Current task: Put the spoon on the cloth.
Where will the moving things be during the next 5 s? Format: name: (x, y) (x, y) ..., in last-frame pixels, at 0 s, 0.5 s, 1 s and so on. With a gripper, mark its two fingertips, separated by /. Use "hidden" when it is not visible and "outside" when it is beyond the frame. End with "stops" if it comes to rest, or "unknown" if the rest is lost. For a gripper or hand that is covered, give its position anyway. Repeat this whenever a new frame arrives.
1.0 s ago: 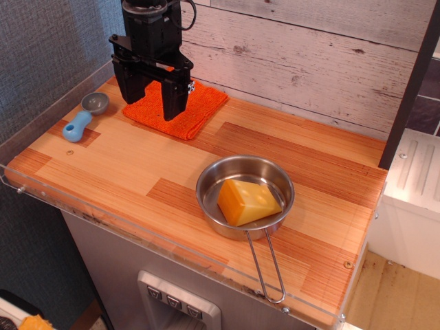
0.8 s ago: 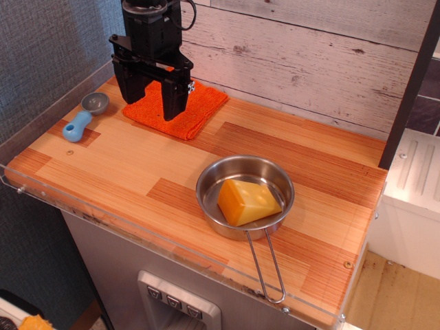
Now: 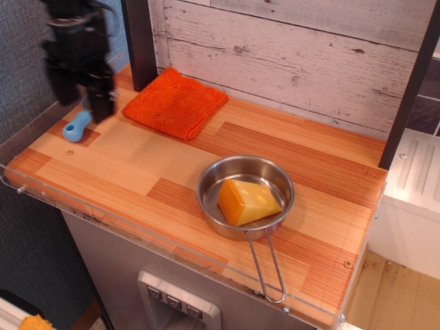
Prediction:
gray spoon with blue handle: (85, 116) (85, 116) (85, 116) (85, 116) (85, 118) (91, 101) (133, 89) (158, 88) (167, 100) stops
black robot gripper: (67, 102)/(102, 120) (55, 110)/(91, 126) (50, 113)/(87, 129) (56, 129)/(90, 142) (62, 136)/(82, 142) (69, 120)/(91, 127) (111, 107)/(131, 114) (135, 105)/(157, 112) (140, 105)/(173, 119) (118, 102)/(156, 119) (97, 113)/(137, 129)

